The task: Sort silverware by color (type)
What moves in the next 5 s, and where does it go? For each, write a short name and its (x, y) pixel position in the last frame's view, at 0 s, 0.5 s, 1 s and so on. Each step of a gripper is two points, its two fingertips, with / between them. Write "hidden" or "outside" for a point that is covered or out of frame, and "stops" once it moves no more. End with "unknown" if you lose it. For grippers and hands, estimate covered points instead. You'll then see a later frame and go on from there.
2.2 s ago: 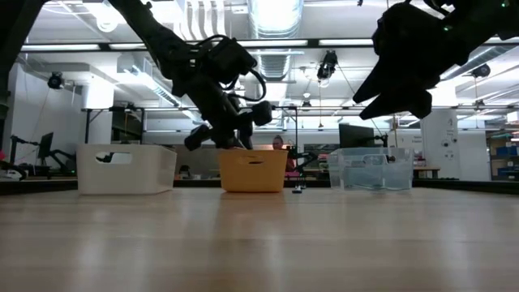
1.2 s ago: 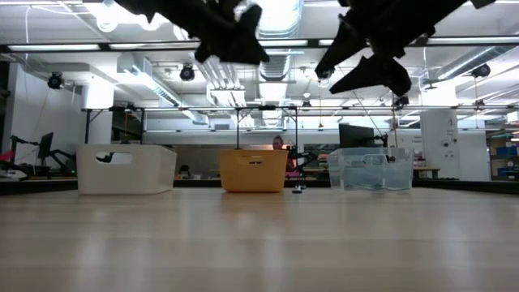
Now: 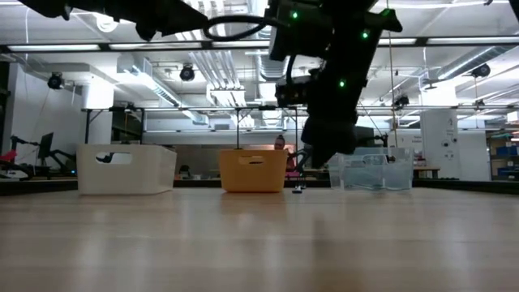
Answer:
blue metal fork: (298, 190) (298, 190) (298, 190) (298, 190) (298, 190) (295, 190) (291, 191) (291, 191) (299, 194) (328, 196) (360, 197)
robot's left gripper: (203, 24)/(206, 20) (202, 26)/(206, 22) (196, 25)/(199, 21) (189, 24)/(192, 20) stops
robot's right gripper: (316, 167)/(317, 161) (301, 170)/(301, 170) (294, 171)/(294, 171) (293, 183)/(293, 183) (297, 194)/(297, 194) (285, 185)/(285, 185) (290, 189)/(290, 189) (291, 194)/(291, 194) (298, 199)/(299, 199) (342, 207)/(342, 207) (396, 188)/(396, 188)

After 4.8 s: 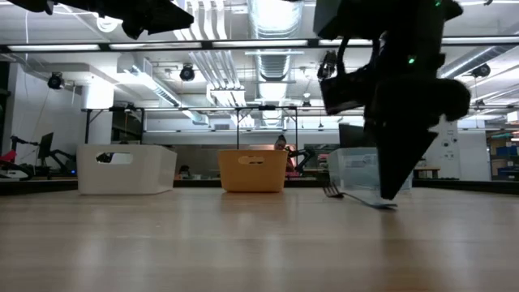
blue metal fork: (358, 197) (362, 198) (363, 198) (363, 198) (363, 198) (363, 198) (363, 198) (363, 198) (363, 198) (361, 192) (355, 177)
robot's left gripper: (189, 24)/(192, 20) (189, 24)/(192, 20) (189, 24)/(192, 19) (189, 24)/(192, 20) (189, 25)/(192, 21) (190, 27)/(193, 23) (184, 38)/(188, 35) stops
robot's right gripper: (385, 201)/(385, 201) (395, 176)/(395, 176) (342, 156)/(348, 159) (344, 160)/(350, 161) (332, 163)/(349, 167) (278, 148)/(294, 153) (337, 162)/(351, 159) (332, 168)/(346, 166) (342, 209)/(359, 206) (344, 214)/(347, 214) (330, 185)/(331, 185)

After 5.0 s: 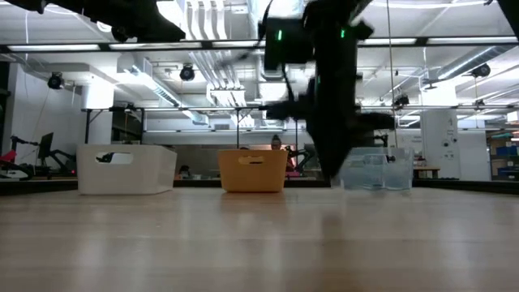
blue metal fork: (355, 177) (353, 117) (372, 140) (377, 152) (379, 166) (379, 171) stops
robot's left gripper: (180, 38)/(184, 36) (180, 37)/(184, 35) (180, 37)/(184, 35) (180, 37)/(184, 35) (179, 37)/(184, 34) (162, 65)/(164, 57) (128, 22)/(124, 13) (131, 31)/(131, 31) (135, 73)/(135, 73) (134, 92)/(134, 92) (135, 95)/(135, 95)
robot's right gripper: (330, 185)/(331, 185) (327, 123)/(328, 123) (366, 136)/(366, 136) (362, 160)/(363, 160) (357, 152)/(363, 151) (362, 112)/(366, 113) (396, 48)/(392, 53) (405, 46)/(402, 49) (414, 75)/(410, 78) (404, 93)/(401, 93) (404, 95)/(401, 97)

